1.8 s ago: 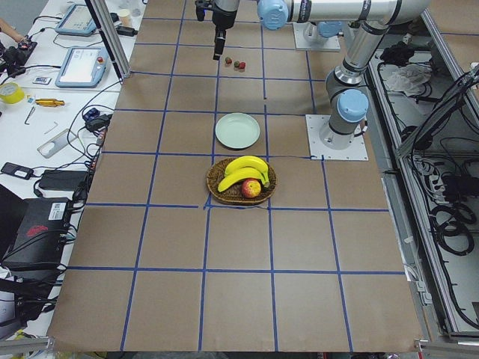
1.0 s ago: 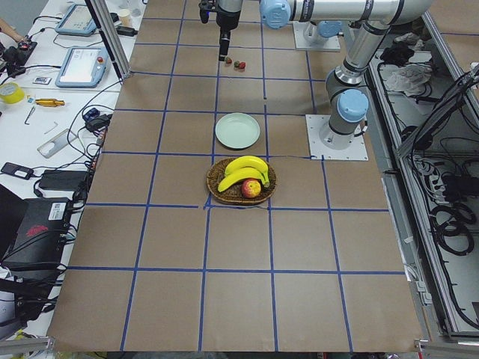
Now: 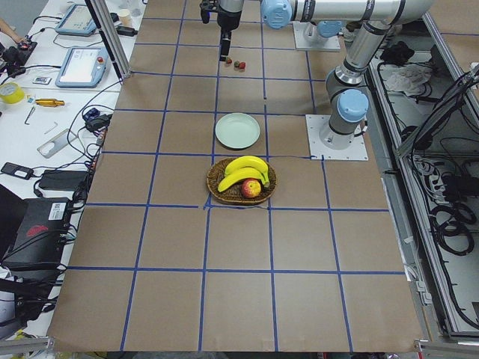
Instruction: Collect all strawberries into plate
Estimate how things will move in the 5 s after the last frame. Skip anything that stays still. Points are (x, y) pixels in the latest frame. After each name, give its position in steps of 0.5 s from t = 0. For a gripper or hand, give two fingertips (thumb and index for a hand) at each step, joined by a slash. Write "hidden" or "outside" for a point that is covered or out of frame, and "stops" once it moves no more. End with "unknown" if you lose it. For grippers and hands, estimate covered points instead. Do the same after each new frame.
right gripper: outside outside outside outside (224, 40)/(235, 39) (223, 48)/(234, 47) (224, 56)/(234, 52) (222, 56)/(231, 52) (219, 54)/(228, 52) stops
human hand: (25, 39)/(27, 42) (25, 39)/(27, 42) (25, 39)/(27, 42) (25, 39)/(27, 42) (25, 39)/(27, 42) (24, 40)/(26, 43) (24, 40)/(26, 43) (21, 36)/(22, 43) (17, 32)/(17, 43) (16, 31)/(14, 43) (18, 35)/(17, 44)

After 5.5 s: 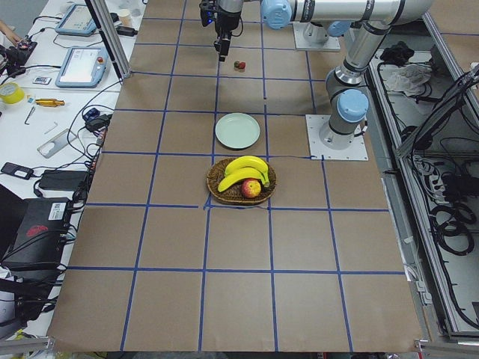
right gripper: (217, 51)/(225, 50) (221, 61)/(228, 60) (225, 72)/(232, 70) (229, 82)/(235, 81) (223, 69)/(234, 66) (220, 56)/(235, 52) (226, 61)/(237, 56) (231, 67)/(240, 60) (230, 69)/(238, 62) (228, 69)/(234, 64) (226, 72)/(232, 67)

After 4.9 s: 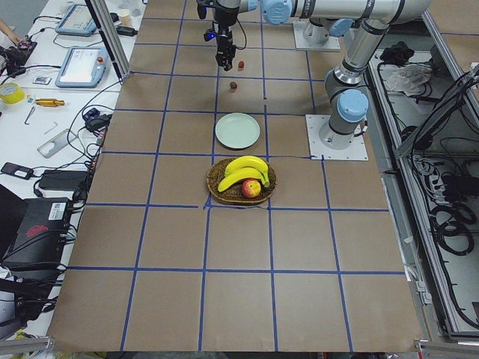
red strawberry: (228, 66) (230, 80) (231, 90) (231, 99) (231, 101) stops
right gripper: (226, 70)/(231, 65) (228, 82)/(233, 78) (227, 88)/(235, 82) (226, 89)/(235, 81) (229, 80)/(238, 70) (233, 70)/(242, 58) (236, 65)/(244, 54) (240, 68)/(243, 61) stops

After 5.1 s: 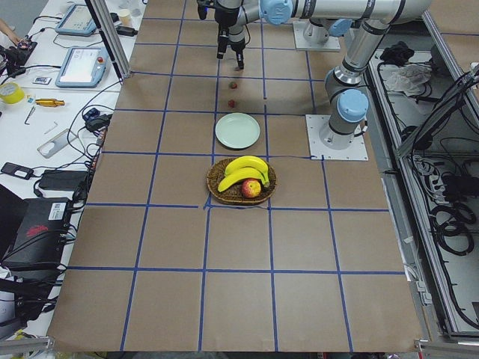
left gripper: (219, 58)/(220, 53) (219, 58)/(220, 53) (219, 58)/(220, 53) (219, 58)/(220, 53) (220, 58)/(220, 53) (221, 62)/(222, 57) (224, 79)/(225, 74) (224, 92)/(227, 86) (221, 101)/(227, 95) (223, 103)/(228, 97) (225, 104)/(229, 98)
right gripper: (241, 69)/(242, 64) (236, 71)/(237, 67) (231, 74)/(232, 69) (227, 78)/(229, 73) (228, 85)/(230, 78) (228, 91)/(231, 82) (228, 91)/(231, 82) (228, 91)/(232, 85) (228, 91)/(234, 91) outside outside

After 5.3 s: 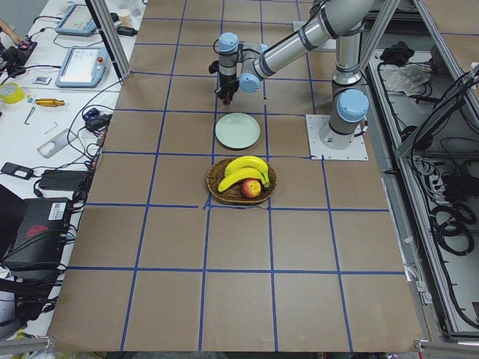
red strawberry: (228, 101) (230, 109) (232, 118) (234, 126) stops
red strawberry: hidden hidden hidden hidden hidden (227, 98) (226, 98) (216, 98) (223, 109) (231, 120) (231, 121)
left gripper: (226, 104)/(230, 99) (224, 107)/(229, 101) (222, 109)/(227, 103) (219, 112)/(226, 105) (216, 106)/(225, 100) (215, 101)/(225, 97) (217, 103)/(227, 101) (212, 100)/(219, 100) (218, 110)/(228, 107) (224, 120)/(237, 113) (227, 109)/(236, 102)

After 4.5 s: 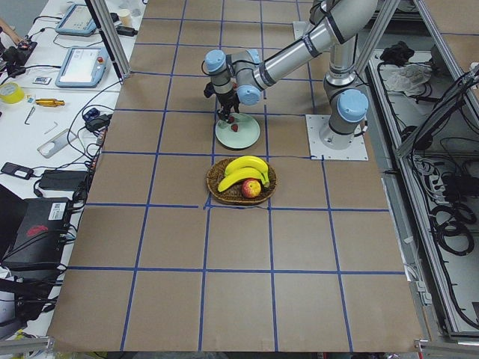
red strawberry: hidden hidden hidden (234, 85) hidden hidden hidden hidden (234, 138) stops
left gripper: (224, 120)/(237, 113) (226, 109)/(236, 103) (229, 97)/(235, 92) (231, 91)/(234, 87) (230, 92)/(231, 87) (224, 92)/(226, 89) (221, 108)/(224, 105) (221, 126)/(224, 122) (222, 128)/(226, 121) (220, 94)/(221, 87) (218, 73)/(219, 66)

